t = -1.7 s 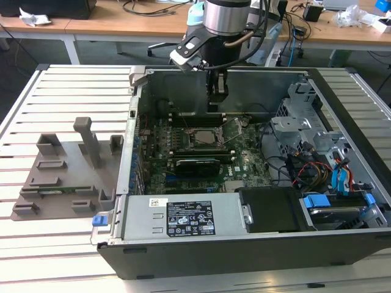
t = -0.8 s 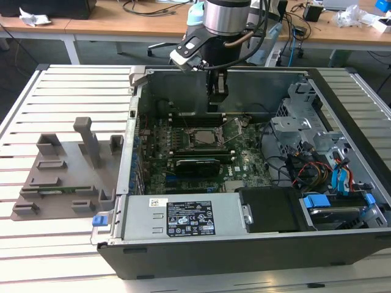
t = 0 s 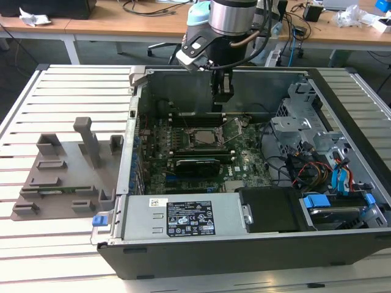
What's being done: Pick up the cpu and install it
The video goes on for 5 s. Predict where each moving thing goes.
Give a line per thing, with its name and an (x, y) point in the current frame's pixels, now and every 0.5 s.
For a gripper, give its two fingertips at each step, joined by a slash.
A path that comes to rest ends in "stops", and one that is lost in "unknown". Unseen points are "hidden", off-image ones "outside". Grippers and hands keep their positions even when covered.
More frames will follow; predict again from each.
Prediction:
gripper: (215, 112)/(215, 111) (221, 111)/(221, 111) (226, 111)/(226, 111) (229, 111)/(229, 111) (244, 111)/(244, 111) (245, 113)/(245, 113) (245, 115)/(245, 115) (246, 119)/(246, 119) (246, 123)/(246, 122) (245, 125)/(245, 125) (243, 125)/(243, 125)

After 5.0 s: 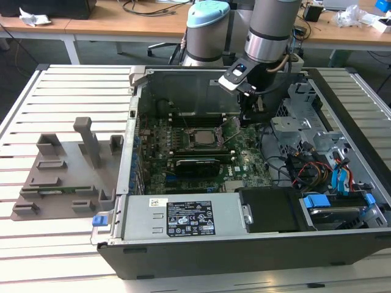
metal CPU socket load plate: (229, 131) (228, 131) (227, 130) (225, 129) (223, 129) (222, 128) (220, 128) (211, 133) (205, 136) stops
gripper: (243, 125)/(243, 125) (241, 125)/(241, 125) (238, 125)/(238, 125) (235, 125)/(235, 125) (233, 125)/(232, 125) (229, 125)/(229, 125) (227, 125)/(227, 125) (224, 125)/(224, 125) (221, 125)/(221, 125) (217, 126)/(217, 125) (214, 126)/(214, 126)

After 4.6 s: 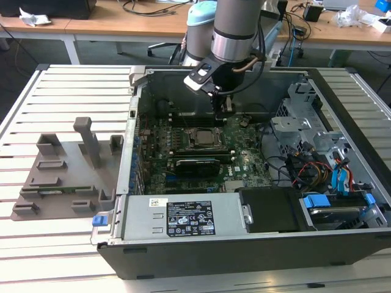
gripper: (216, 126)/(216, 126) (214, 126)/(214, 126) (211, 126)/(211, 126) (208, 126)/(208, 126) (206, 127)/(206, 126) (204, 127)/(204, 127) (202, 127)/(202, 127) (199, 127)/(199, 127) (198, 128)/(198, 128) (196, 131)/(196, 131) (196, 135)/(196, 135)

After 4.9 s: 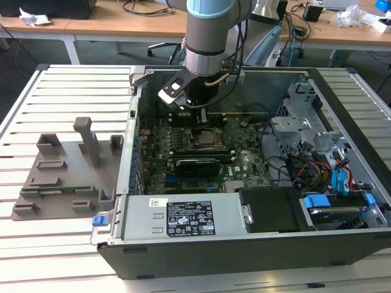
gripper: (196, 134)/(196, 134) (195, 137)/(195, 137) (197, 137)/(197, 137) (201, 136)/(201, 135) (204, 131)/(204, 130) (204, 127)/(204, 126) (205, 123)/(205, 123) (205, 120)/(205, 120) (206, 117)/(206, 117) (206, 115)/(206, 115) (206, 111)/(206, 111)

